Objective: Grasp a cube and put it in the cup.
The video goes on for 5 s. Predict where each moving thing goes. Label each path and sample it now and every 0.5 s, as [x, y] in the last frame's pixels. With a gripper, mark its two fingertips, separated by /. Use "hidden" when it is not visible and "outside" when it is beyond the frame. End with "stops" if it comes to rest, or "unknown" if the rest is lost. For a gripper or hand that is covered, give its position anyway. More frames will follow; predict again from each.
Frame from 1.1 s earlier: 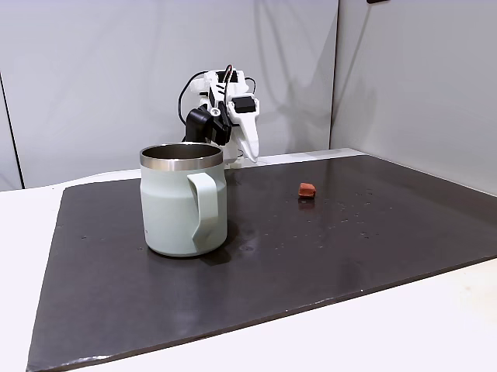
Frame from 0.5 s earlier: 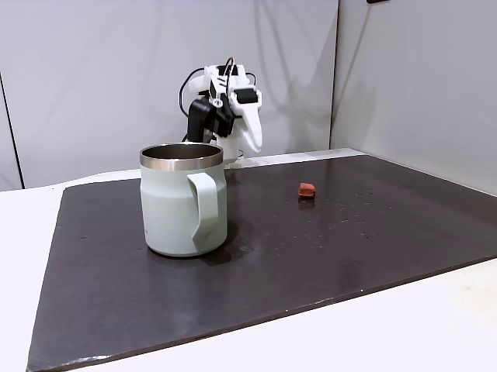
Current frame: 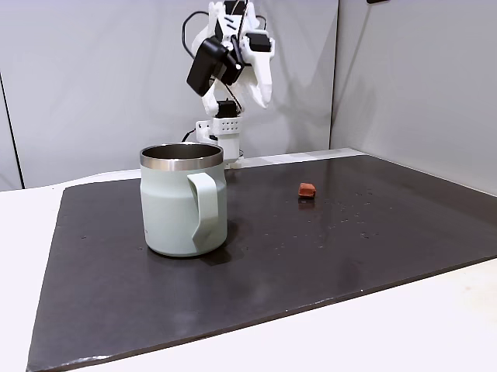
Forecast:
small red cube: [307, 191] [307, 191] [307, 191] [307, 191] [307, 191] [307, 191] [307, 191] [307, 191] [307, 191] [306, 172] [304, 146]
gripper: [266, 106]/[266, 106] [312, 110]/[312, 110] [314, 125]/[314, 125] [307, 133]/[314, 132] [296, 151]/[325, 154] [297, 172]/[327, 176] [297, 189]/[327, 194] [298, 201]/[327, 205] [301, 202]/[321, 204] [302, 199]/[309, 200] [304, 149]/[311, 148]

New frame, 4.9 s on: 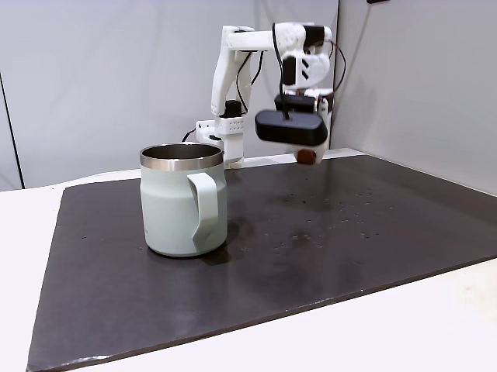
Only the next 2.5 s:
small red cube: [306, 157] [296, 105] [217, 74] [177, 107] [174, 119] hidden
gripper: [304, 162]/[311, 163] [293, 115]/[299, 114] [214, 88]/[217, 85] [168, 120]/[170, 117] [165, 132]/[167, 129] [165, 133]/[177, 119]

